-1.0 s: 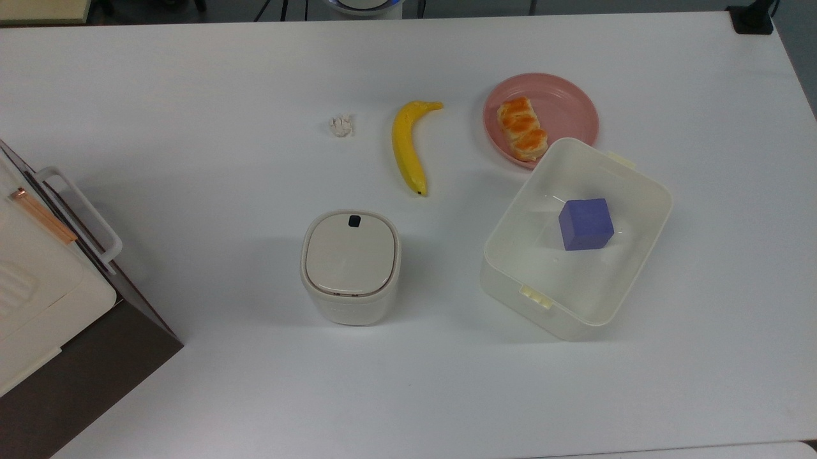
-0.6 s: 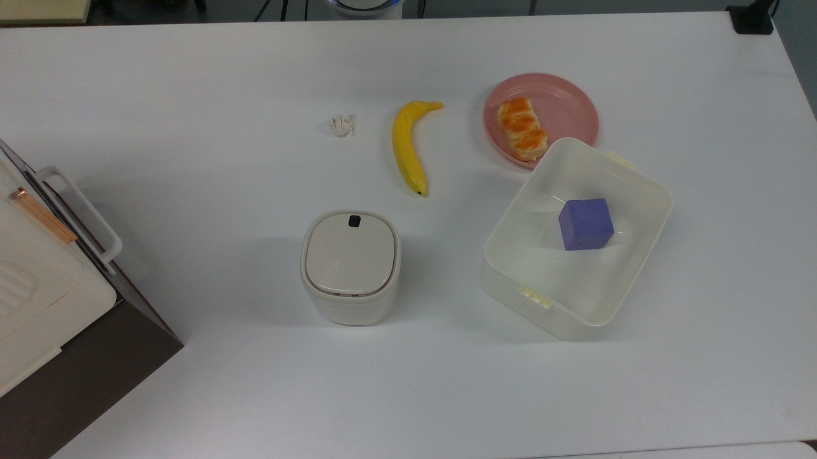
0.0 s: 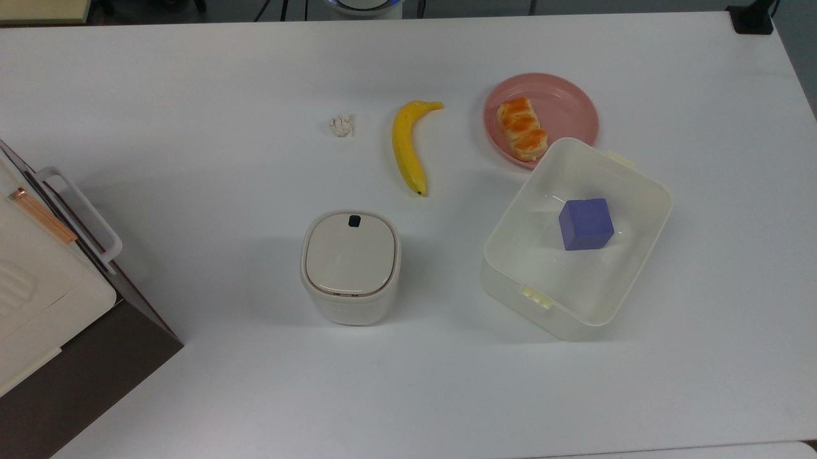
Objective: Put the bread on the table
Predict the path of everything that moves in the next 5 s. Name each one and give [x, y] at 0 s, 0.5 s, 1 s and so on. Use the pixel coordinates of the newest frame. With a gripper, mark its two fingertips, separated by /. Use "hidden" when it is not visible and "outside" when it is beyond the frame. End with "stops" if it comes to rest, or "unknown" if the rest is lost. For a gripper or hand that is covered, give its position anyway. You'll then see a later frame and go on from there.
gripper: outside outside outside outside outside [357, 13]/[425, 18] [459, 78]/[513, 82] [491, 100]/[538, 103] [501, 108]/[542, 107] [492, 127]/[523, 126] [503, 127]/[512, 128]

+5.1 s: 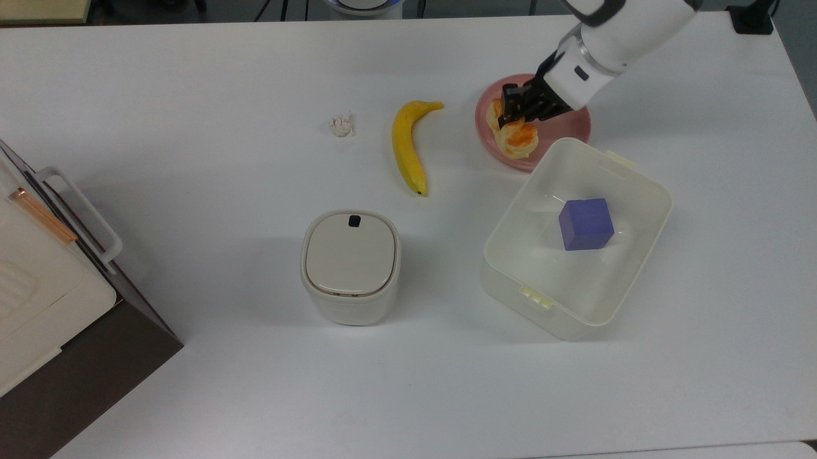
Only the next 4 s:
golden bread roll: [512, 128] [441, 136] [339, 153] [319, 165] [329, 174] stops
gripper: [503, 124]/[512, 125] [442, 129]/[449, 131] [338, 144]/[344, 147] [296, 142]/[326, 158] [277, 134]/[327, 163] [262, 85]/[321, 116] outside/[336, 15] outside/[343, 19] outside/[360, 11]

